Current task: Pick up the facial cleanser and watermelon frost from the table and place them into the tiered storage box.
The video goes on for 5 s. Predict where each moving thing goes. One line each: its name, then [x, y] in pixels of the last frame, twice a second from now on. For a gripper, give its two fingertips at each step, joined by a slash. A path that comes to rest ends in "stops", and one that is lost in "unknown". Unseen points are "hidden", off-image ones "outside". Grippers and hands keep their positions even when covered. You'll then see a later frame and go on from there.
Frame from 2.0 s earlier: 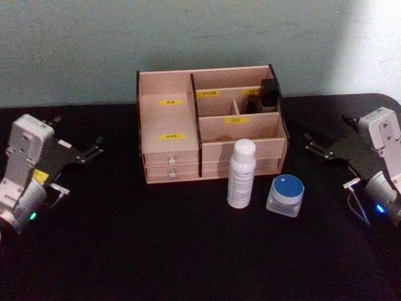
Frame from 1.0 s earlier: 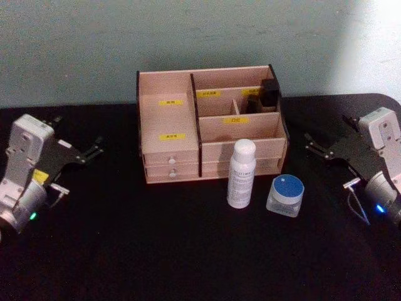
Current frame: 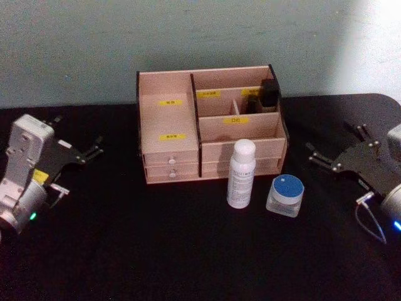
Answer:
robot's right gripper: [309, 145]/[346, 122] [280, 162]/[312, 137] [254, 175]/[283, 149] [241, 183]/[268, 156] [235, 184]/[261, 158] [227, 181]/[253, 155] [223, 180]/[248, 154] [224, 180]/[250, 154] [226, 180]/[251, 154] [226, 179]/[250, 155] [230, 174]/[245, 158]

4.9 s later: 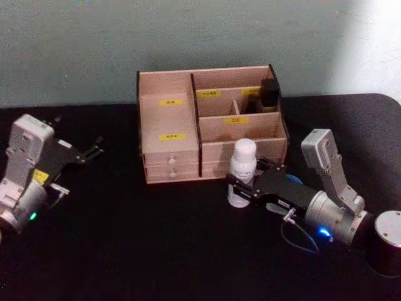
white cleanser bottle: [242, 173] [243, 172] [246, 158] [252, 123] [249, 91] [240, 76] [231, 75] [226, 74] [225, 78] [226, 83] [226, 89]
robot's right gripper: [230, 174]/[246, 158] [230, 174]/[245, 158] [234, 161]/[250, 146] [239, 121]/[256, 106] [237, 88]/[255, 74] [227, 75]/[245, 61] [219, 74]/[236, 61] [214, 74]/[231, 61] [213, 78]/[230, 65] [214, 84]/[231, 72] [215, 89]/[231, 77]

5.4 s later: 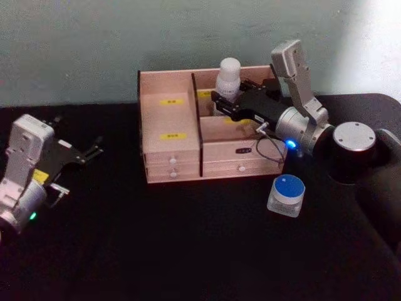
white cleanser bottle: [227, 93] [228, 94] [223, 96] [220, 97] stops
robot's right gripper: [215, 92]/[232, 80] [216, 93]/[233, 81] [215, 94]/[234, 80] [211, 97]/[239, 77] [213, 94]/[241, 73] [242, 99]/[272, 74] [272, 143]/[302, 116] [283, 179]/[311, 153] [282, 192]/[309, 169] [280, 197]/[307, 175] [278, 200]/[304, 178]

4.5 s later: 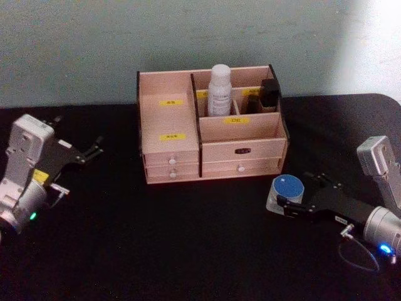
clear jar with blue lid: [286, 196] [286, 196] [286, 196] [286, 196] [286, 195] [286, 195] [287, 195] [288, 192] [287, 191] [278, 184] [260, 167]
robot's right gripper: [280, 197]/[307, 175] [278, 200]/[304, 178] [279, 198]/[306, 177] [280, 197]/[307, 177] [280, 195]/[307, 175] [280, 195]/[307, 176] [281, 194]/[305, 176] [283, 192]/[302, 178] [283, 192]/[302, 178] [279, 189]/[297, 173] [259, 172]/[277, 154]

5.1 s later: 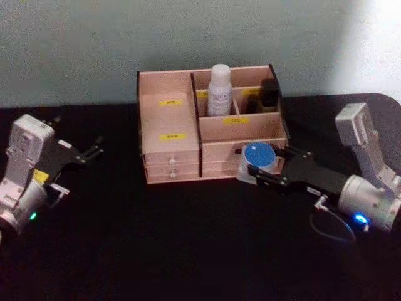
clear jar with blue lid: [256, 164] [228, 147] [204, 132] [189, 124] [180, 121] [174, 120] stops
robot's right gripper: [252, 166]/[270, 148] [221, 146]/[238, 126] [198, 134]/[215, 115] [182, 126]/[199, 106] [175, 123]/[191, 104] [168, 122]/[185, 103] [167, 122]/[183, 104] [168, 122]/[184, 105] [168, 121]/[184, 105] [167, 122]/[185, 104] [165, 125]/[188, 102]

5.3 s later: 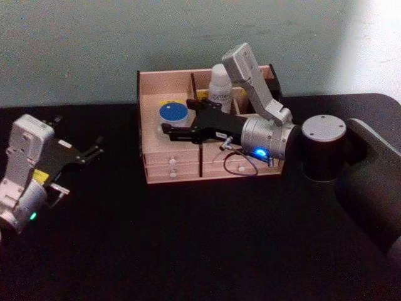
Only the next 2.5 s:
robot's right gripper: [165, 125]/[188, 102] [174, 114]/[200, 88] [236, 134]/[264, 108] [313, 130]/[353, 116] [326, 139]/[367, 131] [326, 138]/[367, 130]

